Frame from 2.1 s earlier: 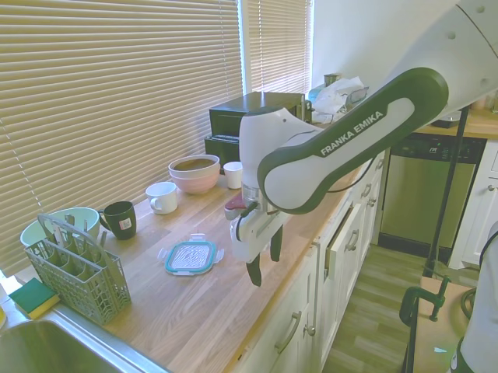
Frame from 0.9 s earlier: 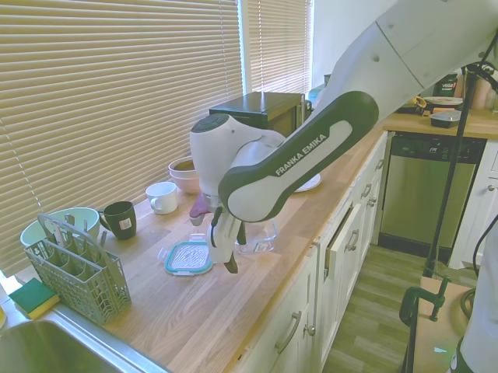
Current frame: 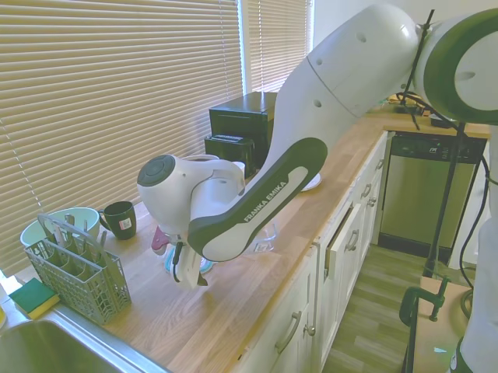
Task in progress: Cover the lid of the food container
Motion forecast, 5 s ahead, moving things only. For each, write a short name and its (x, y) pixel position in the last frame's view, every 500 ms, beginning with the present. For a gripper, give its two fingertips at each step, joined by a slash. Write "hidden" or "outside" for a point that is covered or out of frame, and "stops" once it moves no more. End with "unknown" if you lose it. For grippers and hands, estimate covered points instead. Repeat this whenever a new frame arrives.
clear lid with teal rim: (191, 257) (191, 257) (191, 257) (192, 256) (193, 255) (194, 253) hidden hidden hidden hidden (196, 246)
robot gripper: (205, 285)/(212, 253) (194, 283)/(202, 250) (190, 281)/(199, 249) (190, 279)/(198, 247) (189, 277)/(198, 246) (191, 274)/(198, 245) (191, 269)/(198, 243) (190, 267)/(196, 250) (189, 265)/(191, 257) (187, 258)/(188, 254) (185, 249)/(186, 246)

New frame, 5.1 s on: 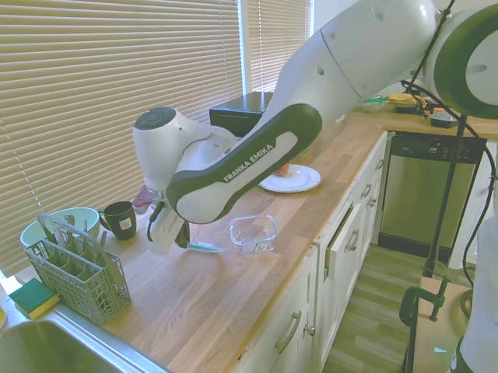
clear lid with teal rim: (196, 246) (192, 246) (191, 245) (214, 251) (227, 246) (240, 241) (251, 236) (255, 230) (261, 218) (266, 211) (270, 208)
robot gripper: (184, 247)/(186, 244) (185, 239)/(187, 235) (189, 230)/(191, 227) (213, 234)/(215, 231) (227, 230)/(229, 226) (241, 224)/(242, 221) (252, 218)/(253, 214) (255, 212)/(256, 208) (263, 197)/(263, 194) (267, 193)/(267, 189) (272, 188)/(272, 185)

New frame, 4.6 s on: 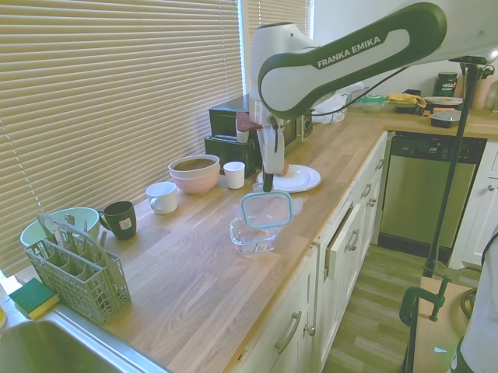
clear lid with teal rim: (267, 210) (271, 207) (274, 209) (270, 218) (264, 228) (266, 229) (272, 222) (273, 215) (267, 213) (262, 214) (258, 214)
robot gripper: (268, 192)/(268, 188) (273, 188)/(273, 184) (276, 188)/(275, 184) (272, 197)/(271, 193) (265, 207)/(265, 203) (267, 207)/(266, 203) (273, 201)/(273, 197) (275, 192)/(274, 189) (267, 190)/(267, 186) (262, 189)/(262, 186) (258, 189)/(259, 186)

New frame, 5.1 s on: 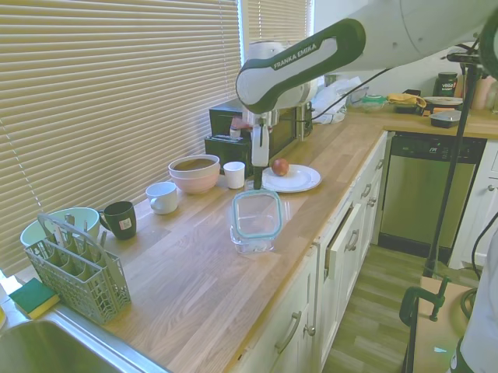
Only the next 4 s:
clear lid with teal rim: (257, 214) (254, 216) (250, 218) (248, 219) (250, 223) (249, 225) (248, 228) (249, 230) (249, 232)
robot gripper: (258, 190)/(258, 186) (256, 193)/(256, 190) (255, 196)/(255, 193) (254, 199)/(254, 196) (257, 207)/(256, 204) (255, 209)/(254, 206) (254, 211)/(253, 208) (254, 214)/(255, 208) (255, 216)/(257, 205)

